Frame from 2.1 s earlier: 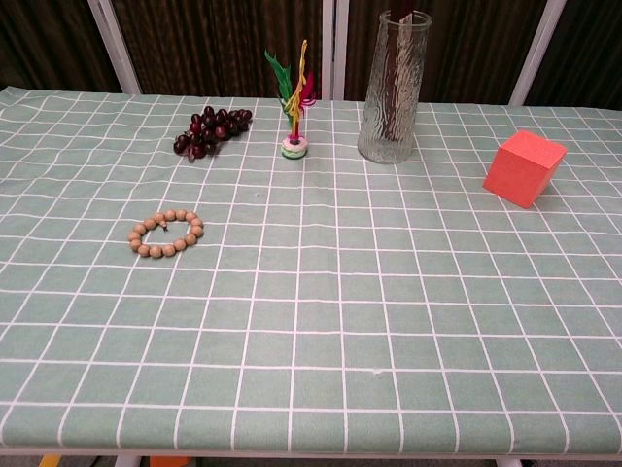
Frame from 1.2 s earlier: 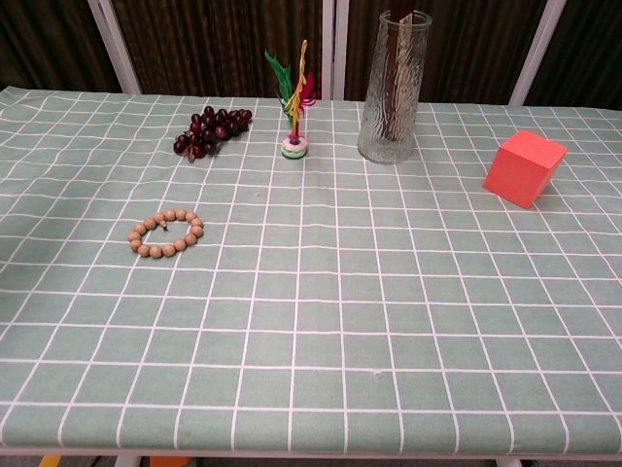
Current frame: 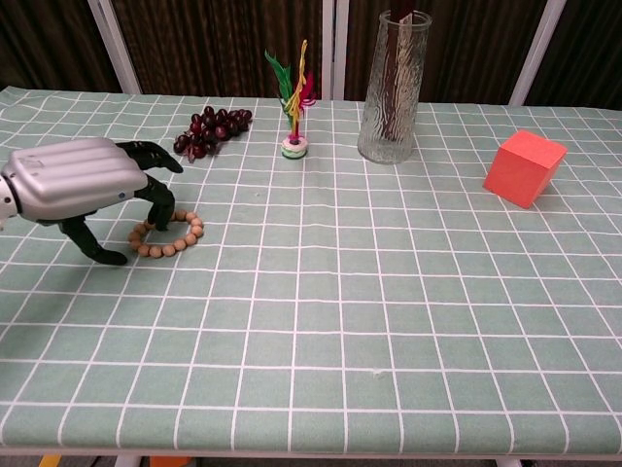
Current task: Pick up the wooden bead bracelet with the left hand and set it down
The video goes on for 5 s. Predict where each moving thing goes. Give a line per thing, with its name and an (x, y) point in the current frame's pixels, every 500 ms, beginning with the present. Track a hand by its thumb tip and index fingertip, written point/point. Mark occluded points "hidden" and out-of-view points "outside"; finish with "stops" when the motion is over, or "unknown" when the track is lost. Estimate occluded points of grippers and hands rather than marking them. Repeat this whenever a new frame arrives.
wooden bead bracelet: (166, 233) (167, 233) (169, 229) (166, 224) (168, 193) (169, 141) (171, 128) (161, 125) (155, 124) (149, 126) (147, 131)
left robot hand: (125, 261)/(160, 229) (140, 257)/(159, 236) (147, 253)/(151, 236) (155, 243)/(150, 230) (157, 183)/(155, 176) (146, 110)/(161, 116) (139, 83)/(165, 105) (132, 87)/(155, 102) (126, 88)/(148, 102) (120, 88)/(144, 106) (126, 86)/(143, 109)

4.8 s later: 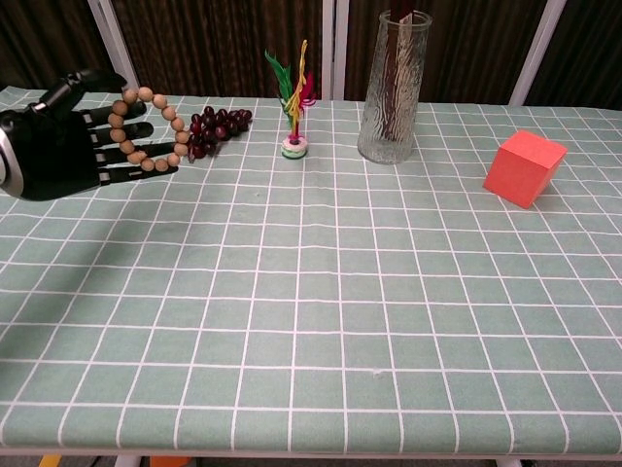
wooden bead bracelet: (149, 129) (143, 133) (155, 129) (148, 129) (162, 143) (160, 145) (167, 145) (178, 146) (181, 141) (181, 141) (191, 203)
left robot hand: (125, 84)/(144, 108) (126, 90)/(140, 112) (121, 101)/(147, 109) (117, 79)/(153, 112) (144, 100)/(156, 130) (145, 109)/(153, 132) (145, 119)/(158, 132) (149, 125)/(170, 134) (149, 122)/(181, 128) (129, 101)/(185, 131) (146, 135)/(168, 172)

